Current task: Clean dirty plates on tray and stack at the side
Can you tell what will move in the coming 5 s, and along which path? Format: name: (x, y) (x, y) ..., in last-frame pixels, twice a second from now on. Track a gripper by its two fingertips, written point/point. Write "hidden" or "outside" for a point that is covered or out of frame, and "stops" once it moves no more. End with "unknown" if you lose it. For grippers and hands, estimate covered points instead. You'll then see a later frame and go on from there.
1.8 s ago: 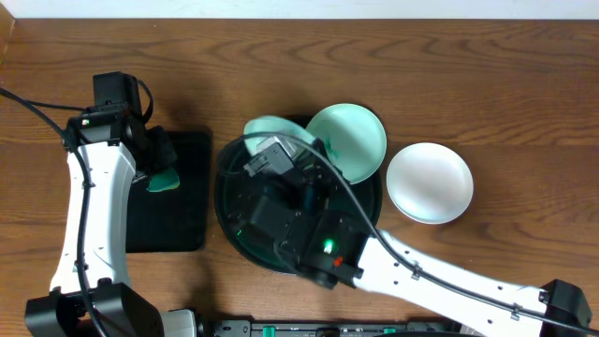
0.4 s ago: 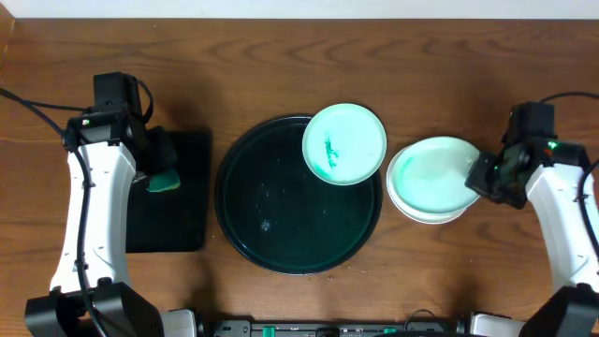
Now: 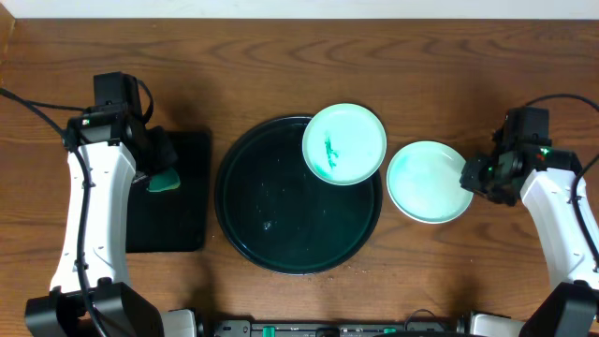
mint green plate: (344, 144) (344, 144) (338, 140) (306, 162) (287, 178) stops
green sponge: (163, 174) (163, 174) (163, 174) (163, 174) (187, 167) (238, 153) (263, 167) (288, 182) (281, 180) (285, 181) (289, 175)
robot's left gripper: (155, 163)/(158, 162) (155, 163)/(157, 162) (155, 163)/(157, 161) (155, 163)/(157, 161) (162, 157)/(164, 156) (245, 150)/(247, 149) (266, 179)/(268, 179) (293, 183)/(294, 183) (280, 180)/(282, 179) (283, 180)/(285, 180) (286, 172)/(288, 172)
robot's right gripper: (463, 178)/(477, 184) (398, 112)/(418, 111) (373, 129)/(373, 129) (344, 137)/(344, 137) (328, 171)/(328, 171) stops

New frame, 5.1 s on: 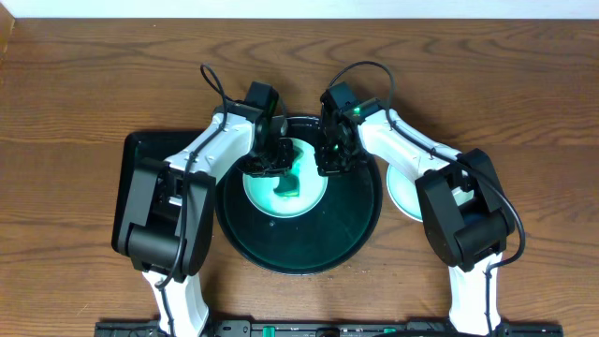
mint green plate: (285, 178) (285, 177) (285, 177) (285, 177) (285, 177) (286, 177) (290, 176) (291, 153) (297, 140) (300, 153) (355, 153)
green sponge: (289, 174) (275, 177) (282, 176) (271, 173) (265, 172) (254, 163) (196, 151) (159, 159) stops
robot's left gripper: (282, 172)/(284, 172) (272, 178)/(274, 178) (287, 168)/(289, 168) (260, 173)/(262, 173) (279, 178)/(281, 178) (252, 155)/(254, 155) (191, 142)/(193, 141) (153, 149)/(155, 148) stops
robot's right gripper: (326, 173)/(326, 173) (326, 173)/(326, 173) (326, 173)/(326, 173) (326, 173)/(326, 173) (326, 173)/(326, 173) (326, 173)/(326, 173) (331, 169)/(331, 169) (333, 138)/(333, 138) (321, 137)/(321, 137) (326, 142)/(326, 142) (402, 136)/(402, 136)

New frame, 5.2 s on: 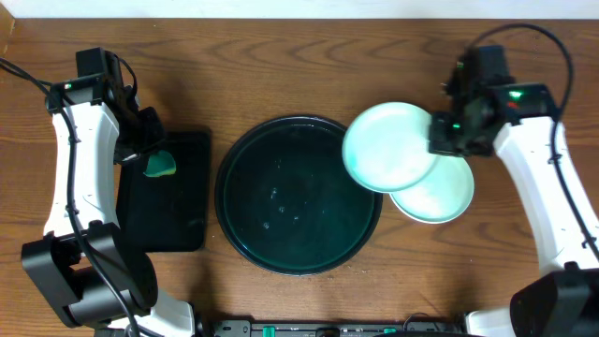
mint green plate: (391, 147) (430, 174) (431, 182) stops
green sponge: (159, 159) (159, 159) (159, 161) (160, 173) (173, 187) stops
robot's left gripper: (153, 149)/(156, 148) (154, 150)/(156, 149) (152, 152)/(154, 151) (161, 168)/(164, 168) (155, 189)/(180, 184) (136, 173)/(171, 165) stops
robot's right gripper: (442, 146)/(442, 146) (475, 179)/(475, 179) (460, 178)/(482, 185) (451, 135)/(490, 144) (447, 135)/(490, 144) (468, 99)/(522, 102) (494, 98)/(561, 97) (493, 93)/(562, 86) (438, 170)/(495, 157) (429, 194)/(482, 185) (429, 195)/(481, 187)

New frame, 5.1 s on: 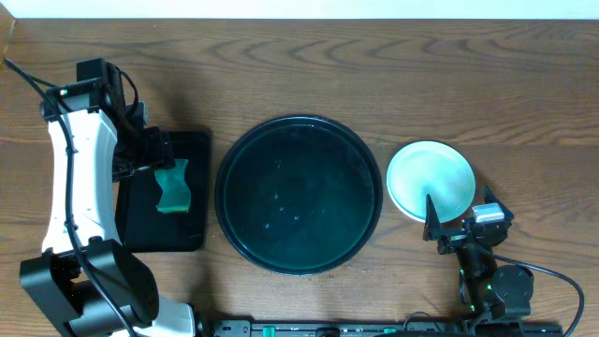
robot's left gripper: (136, 173)/(172, 165) (136, 173)/(172, 165) (124, 156)/(166, 147) (120, 161)/(168, 157) (153, 187)/(198, 188) (152, 193)/(196, 193) stops

